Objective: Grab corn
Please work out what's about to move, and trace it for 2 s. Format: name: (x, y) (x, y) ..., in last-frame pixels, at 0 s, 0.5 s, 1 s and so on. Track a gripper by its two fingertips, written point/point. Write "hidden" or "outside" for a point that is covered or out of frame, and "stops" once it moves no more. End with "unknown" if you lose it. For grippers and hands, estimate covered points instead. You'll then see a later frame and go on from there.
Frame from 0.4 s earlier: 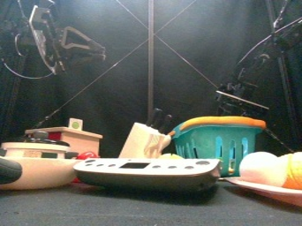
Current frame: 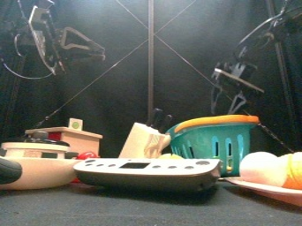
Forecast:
right gripper: (212, 114)/(226, 118) (227, 83)/(242, 91) (266, 76)/(283, 88) (287, 107)/(300, 120) (293, 149)/(300, 158)

